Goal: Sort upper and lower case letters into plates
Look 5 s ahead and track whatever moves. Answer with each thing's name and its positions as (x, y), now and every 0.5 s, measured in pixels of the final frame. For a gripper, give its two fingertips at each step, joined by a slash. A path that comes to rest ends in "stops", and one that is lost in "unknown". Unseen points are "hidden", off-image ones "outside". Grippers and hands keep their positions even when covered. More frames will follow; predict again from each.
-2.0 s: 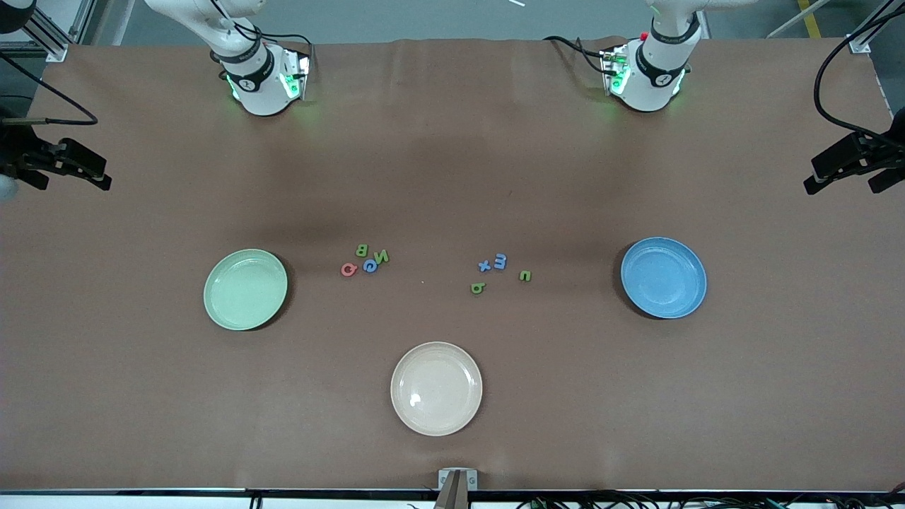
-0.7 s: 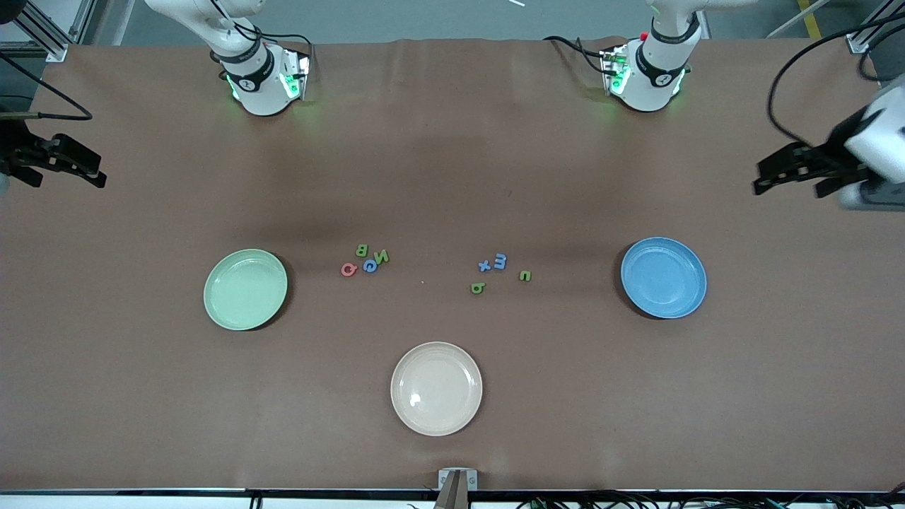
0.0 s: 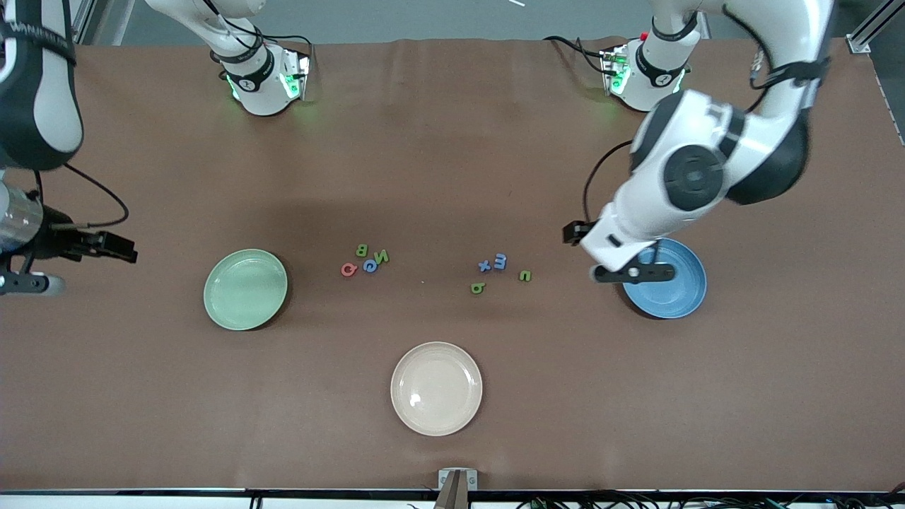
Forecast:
robot's left gripper: (575, 241)/(622, 240) (514, 255)/(554, 252) (509, 267)/(546, 267) (513, 274)/(540, 274) (516, 275)/(536, 275) (518, 275)/(534, 276) (523, 279)/(533, 279) (578, 279)/(589, 279) (644, 258)/(655, 260) (681, 260)/(692, 261) (672, 274)/(683, 275)
robot's right gripper: (84, 256)/(134, 258) (118, 283)/(159, 287) (180, 285)/(214, 291) (266, 274)/(299, 288) (298, 268)/(323, 292) (326, 267)/(344, 295) (338, 264)/(354, 292) (343, 260)/(359, 287) (345, 262)/(358, 285) (348, 267)/(355, 279) (332, 266)/(340, 277)

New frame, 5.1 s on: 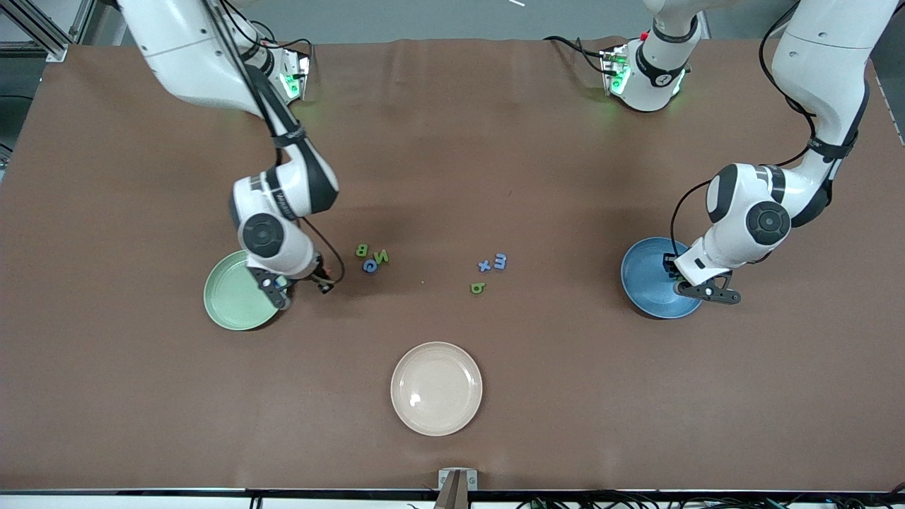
robot's left gripper: (672, 274)/(683, 276) (672, 275)/(688, 278) (637, 273)/(676, 277) (559, 268)/(598, 268) (502, 269)/(540, 270) (477, 280)/(514, 277) (464, 286)/(499, 282) (466, 287)/(494, 284) (469, 287)/(491, 285) stops
robot's right gripper: (318, 268)/(327, 279) (254, 274)/(265, 283) (251, 268)/(262, 275) (243, 265)/(261, 278) (238, 264)/(267, 286) (297, 258)/(323, 284) (341, 262)/(366, 287) (345, 260)/(369, 286) (333, 253)/(364, 267) (327, 246)/(360, 254) (340, 240)/(374, 245)

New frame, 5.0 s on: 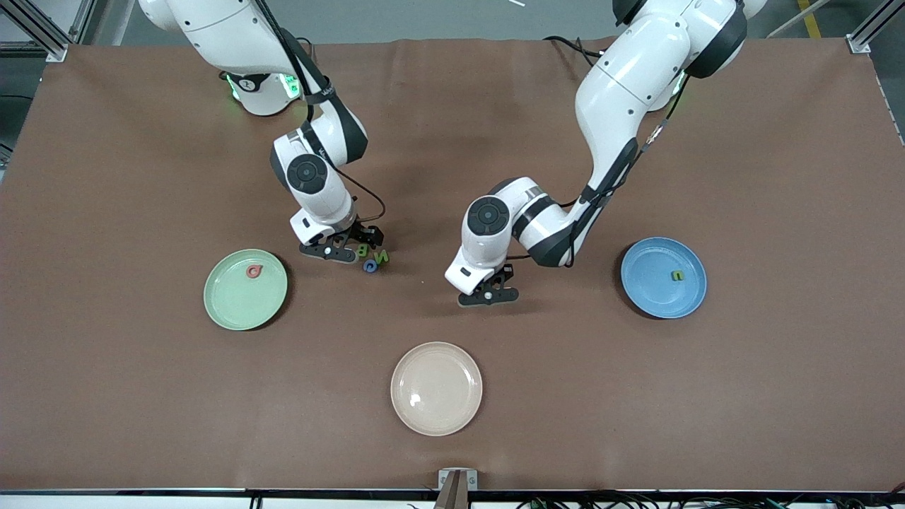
green letter B: (362, 250) (362, 250) (362, 250) (361, 251) (359, 252) (356, 254) (330, 263) hidden hidden (269, 281) (269, 281)
robot's left gripper: (473, 287)/(487, 286) (498, 293)/(513, 291) (567, 286)/(583, 286) (622, 267)/(637, 268) (661, 257)/(676, 260) (670, 253)/(684, 256) (663, 255)/(677, 258) (659, 254)/(673, 257) (649, 257)/(684, 267) (603, 257)/(643, 261) (526, 247)/(564, 252)
robot's right gripper: (341, 239)/(374, 245) (342, 238)/(375, 243) (342, 240)/(375, 246) (342, 243)/(374, 248) (342, 247)/(370, 252) (351, 251)/(363, 253) (328, 267)/(339, 270) (279, 283)/(290, 285) (261, 285)/(271, 286) stops

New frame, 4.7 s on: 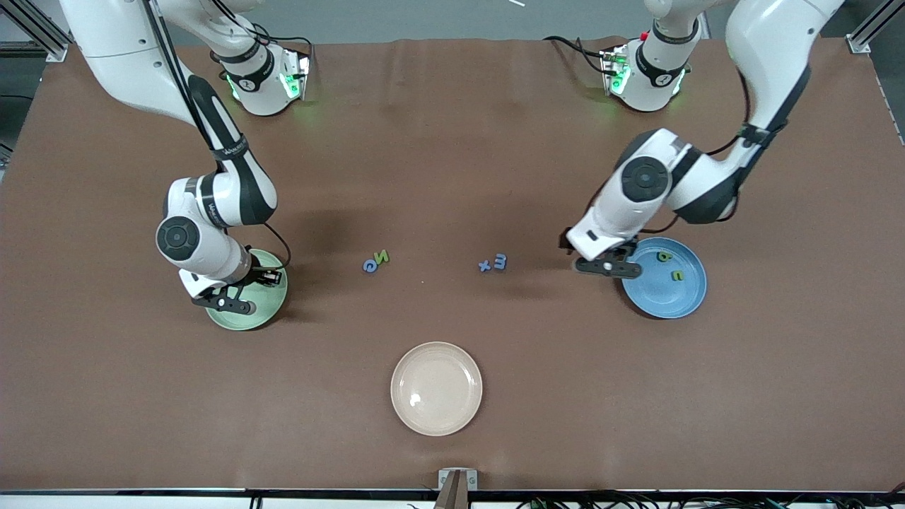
robot's left gripper: (568, 252)/(608, 256) (505, 248)/(542, 253) (487, 253)/(522, 256) (493, 261)/(519, 262) (495, 261)/(514, 263) (498, 262)/(509, 263) (515, 273)/(525, 274) (580, 273)/(592, 274) (648, 267)/(659, 269) (644, 263)/(655, 265) (641, 263)/(651, 266)
robot's right gripper: (262, 281)/(273, 283) (261, 282)/(271, 284) (245, 281)/(276, 288) (231, 280)/(269, 288) (260, 274)/(296, 286) (315, 263)/(346, 285) (346, 264)/(373, 283) (347, 263)/(369, 280) (357, 260)/(377, 274) stops

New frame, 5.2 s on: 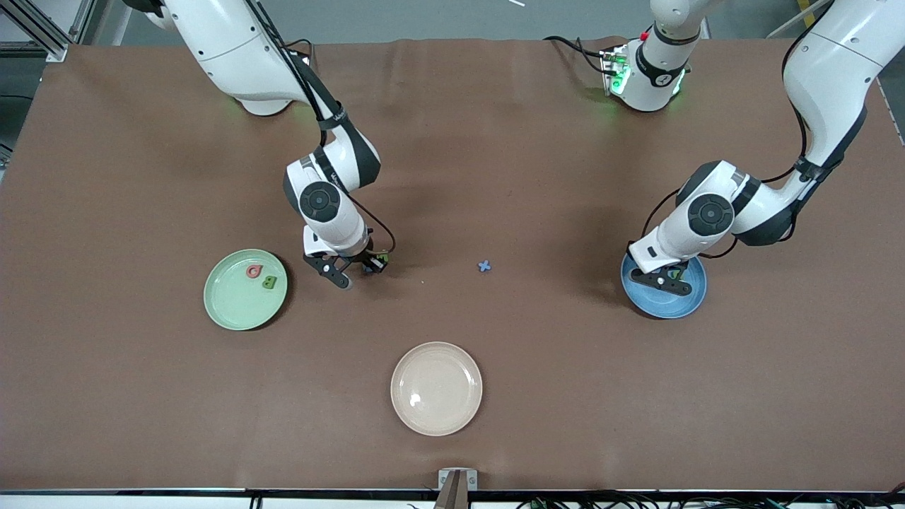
blue letter G: (371, 266) (369, 266) hidden hidden hidden (225, 288) (227, 288) hidden hidden (228, 288) (228, 288)
robot's left gripper: (640, 263)/(651, 266) (640, 265)/(655, 269) (637, 263)/(676, 274) (576, 259)/(616, 263) (504, 267)/(541, 258) (476, 271)/(509, 257) (472, 268)/(502, 256) (476, 267)/(495, 260) (480, 267)/(490, 263) (483, 270)/(493, 267) (515, 283)/(526, 281)
robot's right gripper: (365, 259)/(377, 268) (361, 260)/(371, 267) (283, 270)/(296, 276) (228, 277)/(241, 281) (212, 287)/(225, 290) (217, 289)/(229, 291) (223, 286)/(235, 289) (205, 283)/(238, 290) (256, 275)/(290, 290) (310, 271)/(342, 291) (345, 262)/(376, 278)

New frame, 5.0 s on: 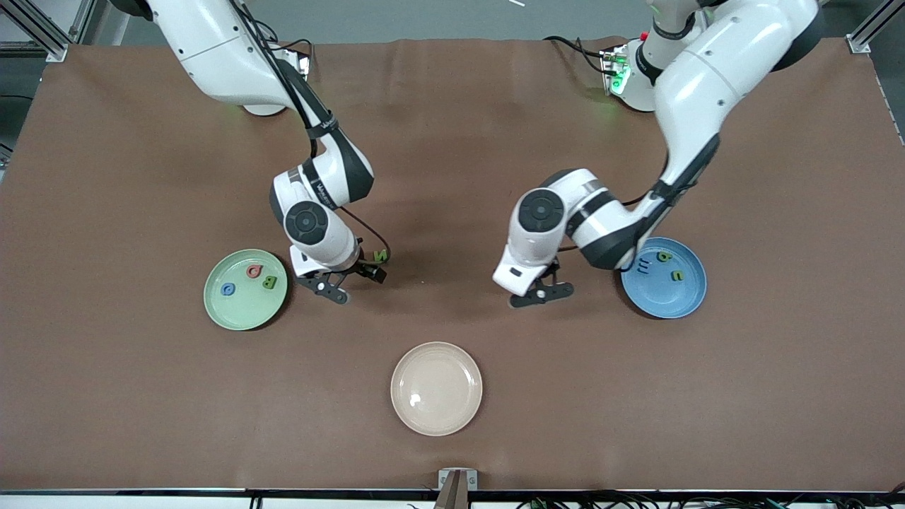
robot's left gripper: (518, 284)/(529, 281) (604, 276)/(616, 275) (656, 271)/(668, 271) (661, 280)/(672, 281) (660, 284)/(671, 285) (658, 283)/(669, 285) (657, 283)/(668, 284) (653, 284)/(680, 287) (662, 284)/(702, 287) stops
robot's right gripper: (346, 262)/(377, 276) (358, 261)/(393, 262) (368, 255)/(403, 254) (372, 256)/(402, 254) (368, 260)/(393, 259) (371, 261)/(383, 260) (326, 262)/(339, 263) (232, 288)/(246, 288) (227, 301)/(240, 301) (230, 307)/(242, 308) (233, 307)/(246, 308)

